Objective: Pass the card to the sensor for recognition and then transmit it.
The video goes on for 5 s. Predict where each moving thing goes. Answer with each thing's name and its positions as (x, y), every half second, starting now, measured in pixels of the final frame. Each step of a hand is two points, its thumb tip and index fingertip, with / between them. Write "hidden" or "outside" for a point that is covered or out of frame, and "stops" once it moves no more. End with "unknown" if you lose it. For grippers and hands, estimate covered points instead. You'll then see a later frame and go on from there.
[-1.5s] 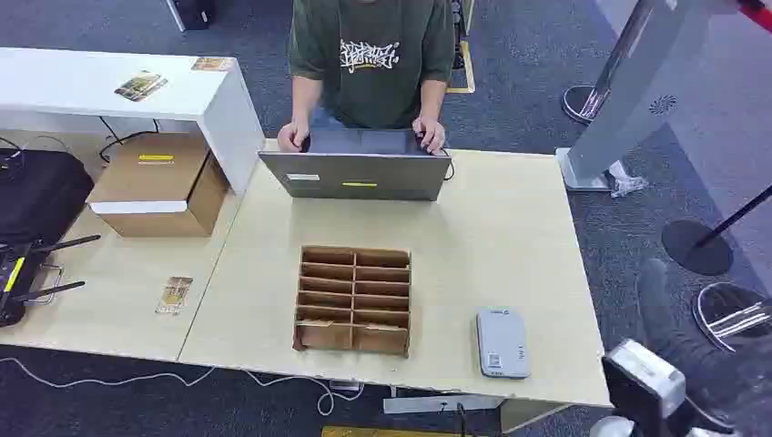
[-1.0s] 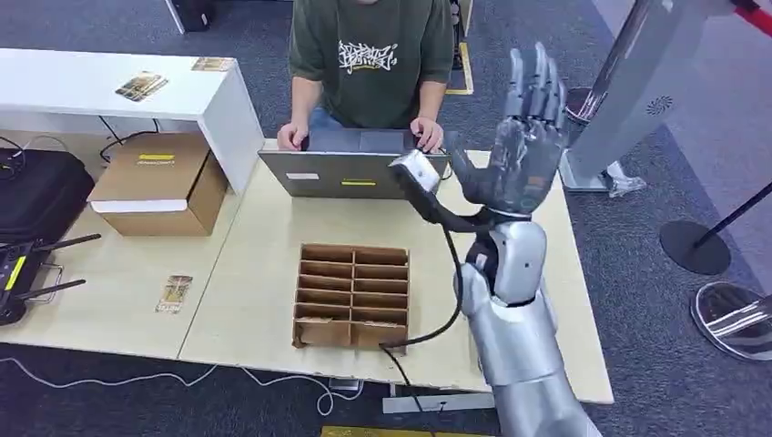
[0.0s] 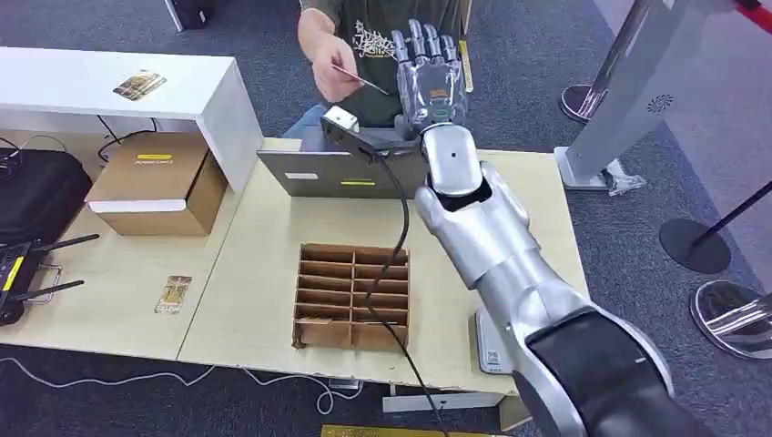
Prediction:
gold printed card: (359, 80) (370, 98) (381, 116) (394, 127) (422, 107) (448, 73) (464, 72) (480, 71) (540, 83) (546, 198) (532, 254)
gold printed card: (385, 327) (385, 327) (385, 327) (385, 326) (382, 311) stops
robot hand: (399, 118)/(396, 31) (400, 124)/(392, 41) (401, 130)/(388, 51) (409, 130)/(394, 56) (435, 117)/(429, 45) (457, 83)/(459, 65) (469, 84)/(476, 67) (481, 85)/(493, 68) (544, 98)/(555, 78) (554, 214)/(568, 196) (542, 264)/(557, 246)
human hand on the left: (352, 76)/(337, 70) (363, 94)/(351, 94) (374, 111)/(366, 117) (386, 122)/(382, 133) (419, 103)/(422, 113) (427, 79)/(428, 89) (363, 111)/(362, 120) (298, 142)/(296, 151) (302, 148)/(293, 155) stops

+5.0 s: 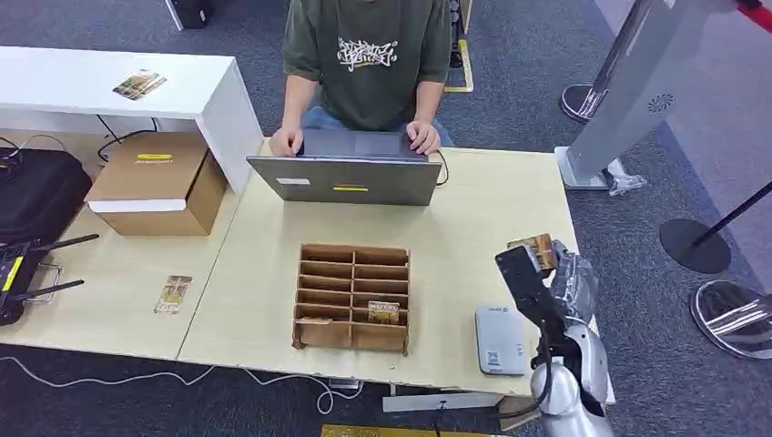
gold printed card: (532, 254) (533, 268) (534, 282) (536, 297) (537, 296) (539, 296) (548, 289) (555, 284) (553, 299) (537, 307) (517, 312)
robot hand: (542, 264)/(557, 246) (541, 278)/(555, 261) (540, 292)/(553, 275) (539, 305)/(551, 290) (541, 305)/(554, 290) (542, 304)/(557, 290) (552, 301)/(568, 286) (556, 299)/(577, 283) (550, 310)/(579, 298) (535, 317)/(560, 305) (521, 322)/(535, 308)

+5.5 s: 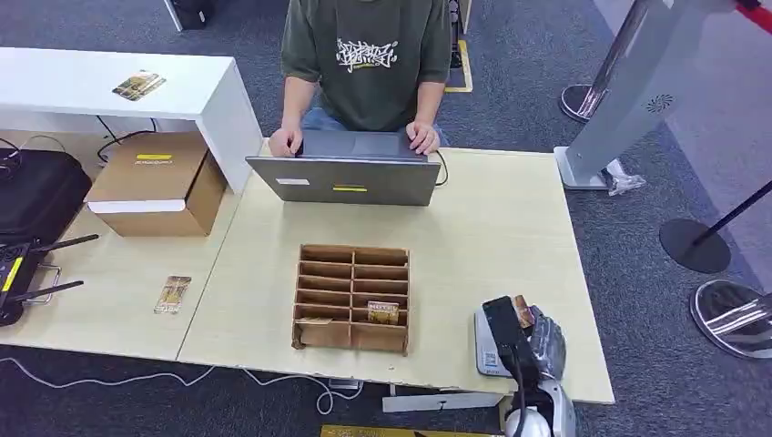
gold printed card: (516, 314) (519, 315) (516, 315) (514, 315) (516, 310) (515, 260) (472, 199) (409, 125) (387, 102) (337, 86) (268, 75)
robot hand: (520, 324)/(534, 310) (521, 325)/(537, 311) (519, 325)/(534, 311) (516, 325)/(532, 311) (519, 322)/(536, 308) (513, 272)/(539, 257) (471, 206)/(491, 193) (412, 134)/(422, 119) (396, 112)/(398, 94) (389, 111)/(387, 76) (388, 124)/(384, 64)
human hand on the right: (410, 135)/(411, 148) (410, 135)/(411, 148) (410, 135)/(411, 148) (410, 135)/(411, 148) (410, 135)/(411, 148) (410, 128)/(411, 141) (408, 97)/(410, 110) (400, 87)/(400, 102) (388, 88)/(381, 101) (344, 81)/(338, 93) (278, 69)/(277, 81)

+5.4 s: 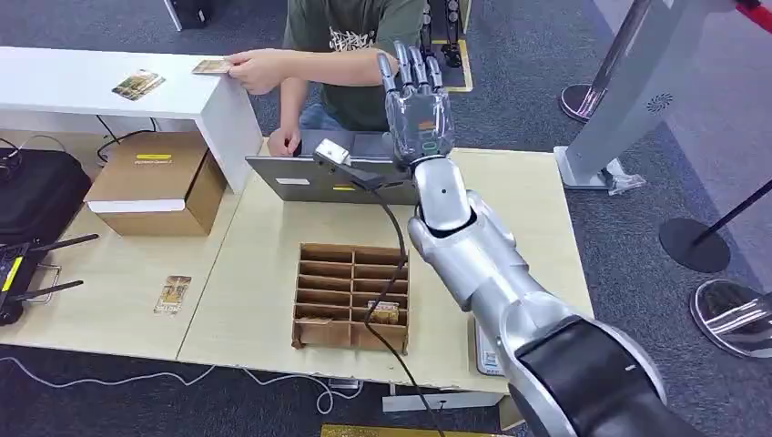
robot hand: (387, 135)/(381, 54) (453, 170)/(464, 94) (500, 220)/(522, 149) (500, 290)/(521, 219) (467, 351)/(486, 278) (441, 376)/(457, 301) (430, 374)/(443, 298) (414, 367)/(426, 290) (407, 365)/(419, 287) (388, 371)/(396, 296) (367, 374)/(367, 300)
human hand on the right: (226, 59)/(229, 71) (347, 115)/(351, 125) (421, 152)/(427, 159) stops

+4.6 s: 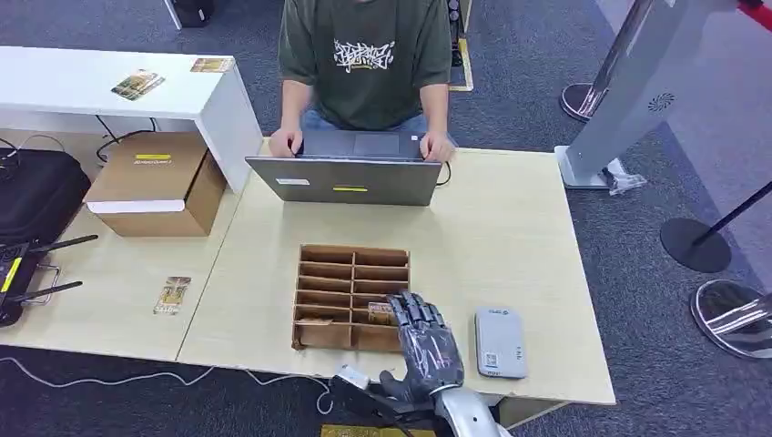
robot hand: (384, 373)/(391, 298) (363, 374)/(361, 301) (356, 369)/(351, 296) (349, 360)/(344, 286) (348, 350)/(343, 274) (358, 359)/(350, 283) (367, 367)/(357, 293) (361, 375)/(347, 299) (330, 379)/(312, 303) (302, 371)/(285, 294) (293, 365)/(278, 288)

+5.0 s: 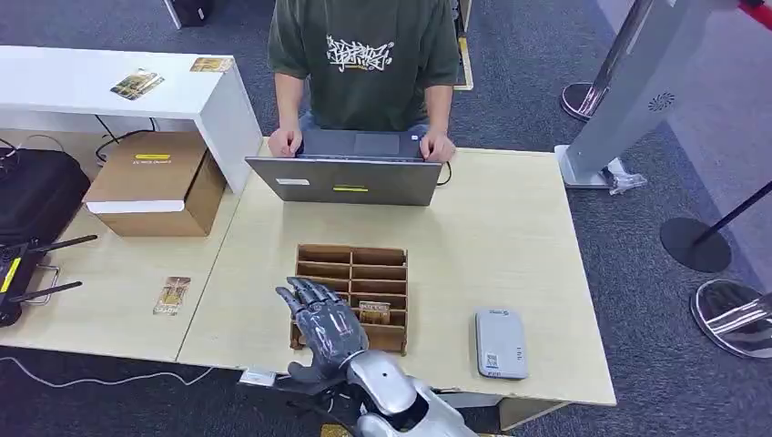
gold printed card: hidden hidden hidden hidden hidden hidden hidden hidden hidden (317, 311) (335, 284)
robot hand: (292, 366)/(277, 289) (306, 353)/(281, 278) (312, 363)/(287, 292) (313, 369)/(289, 301) (312, 365)/(289, 297) (311, 362)/(290, 295) (311, 362)/(290, 296) (311, 348)/(296, 308) (311, 331)/(302, 312) (313, 323)/(306, 301) (330, 292)/(328, 270)

